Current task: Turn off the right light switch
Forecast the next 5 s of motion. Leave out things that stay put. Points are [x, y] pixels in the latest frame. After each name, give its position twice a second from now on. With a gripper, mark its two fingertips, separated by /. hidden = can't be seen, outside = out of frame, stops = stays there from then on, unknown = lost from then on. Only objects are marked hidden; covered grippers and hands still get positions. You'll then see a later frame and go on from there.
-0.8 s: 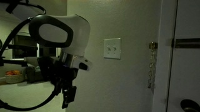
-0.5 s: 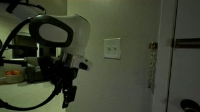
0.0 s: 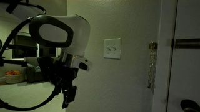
gripper: [65, 107]/[58, 94] [65, 107]/[59, 94] [80, 98]/[71, 88] [98, 80]/[87, 75] [103, 71]/[91, 68] [103, 72]/[91, 69] [109, 61]/[96, 60] [114, 49]/[106, 50] [113, 44]/[111, 44] [113, 44]/[111, 44] [114, 48]/[113, 48]

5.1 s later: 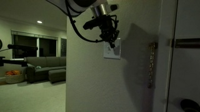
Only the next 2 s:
gripper: [114, 48]/[113, 48] [113, 53]/[112, 53] [112, 54]/[111, 54] [105, 65]/[99, 64] [101, 79]/[89, 75]

